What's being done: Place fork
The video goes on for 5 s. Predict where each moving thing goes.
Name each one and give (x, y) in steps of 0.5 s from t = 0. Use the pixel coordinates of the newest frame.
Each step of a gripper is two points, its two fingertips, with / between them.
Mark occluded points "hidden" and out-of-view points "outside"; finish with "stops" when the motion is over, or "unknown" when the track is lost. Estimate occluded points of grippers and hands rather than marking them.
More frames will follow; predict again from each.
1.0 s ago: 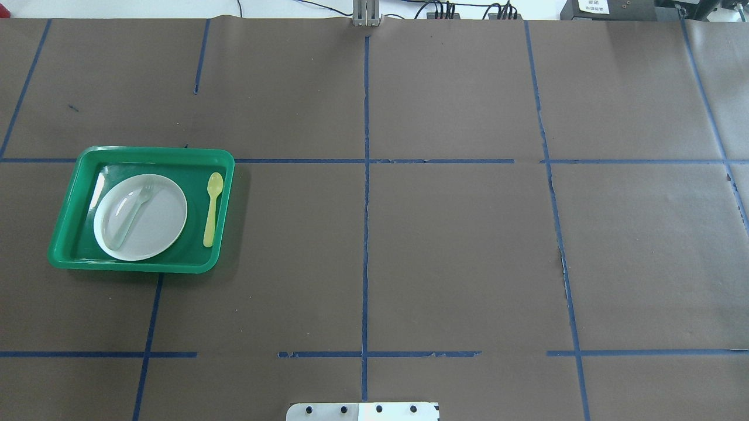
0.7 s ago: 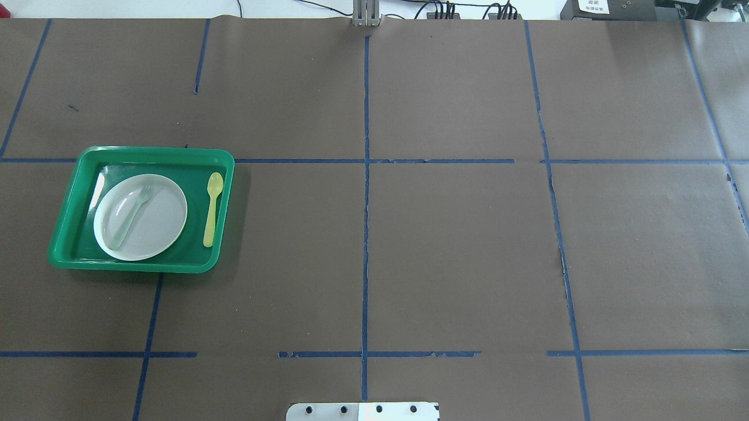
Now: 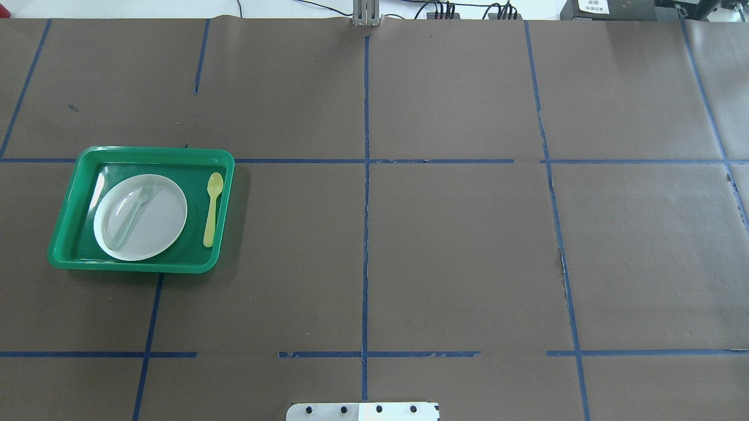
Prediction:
pale green plastic fork: (132, 215) (132, 215) (132, 215) (132, 215) (132, 215) (133, 214) (134, 211) (121, 208) (93, 201) stops
robot's left gripper: outside outside/(29, 142) (66, 179)/(110, 182) (111, 203)/(150, 206) (121, 209)/(154, 211) (130, 211)/(149, 212) (137, 211)/(143, 212) (126, 206)/(132, 207) (92, 198)/(99, 199) (80, 199)/(87, 200) (74, 200)/(92, 200)

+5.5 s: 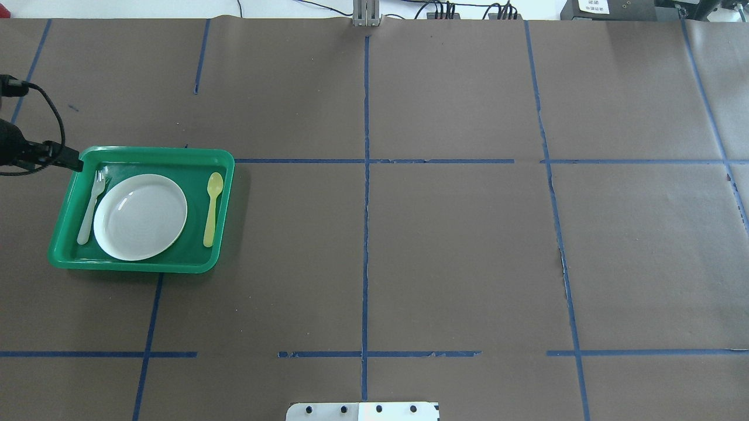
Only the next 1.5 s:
robot's left gripper: (34, 165)/(79, 167) outside outside outside

